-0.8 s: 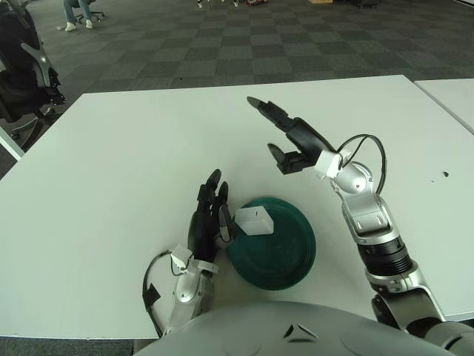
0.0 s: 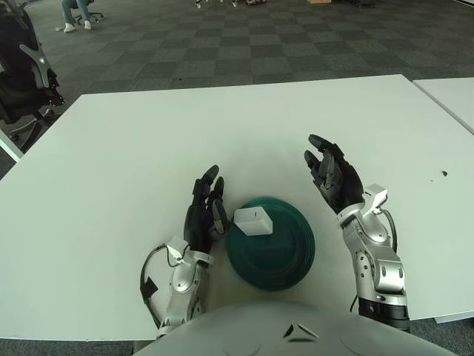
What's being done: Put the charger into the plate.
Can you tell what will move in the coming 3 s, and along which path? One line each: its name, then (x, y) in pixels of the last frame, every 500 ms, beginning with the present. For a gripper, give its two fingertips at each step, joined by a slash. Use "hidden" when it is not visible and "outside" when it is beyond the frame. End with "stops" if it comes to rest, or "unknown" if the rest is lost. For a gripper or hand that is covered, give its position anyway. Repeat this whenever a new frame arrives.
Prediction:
left gripper: (216, 200)/(216, 165) (206, 201)/(206, 167) (199, 205)/(200, 170) (198, 209)/(199, 173) (203, 213)/(201, 175) (202, 214)/(198, 175) (194, 213)/(190, 175)
right gripper: (326, 151)/(310, 136) (334, 173)/(317, 158) (338, 183)/(320, 160) (338, 183)/(322, 155) (339, 183)/(327, 151) (340, 183)/(331, 152) (339, 182)/(333, 151)

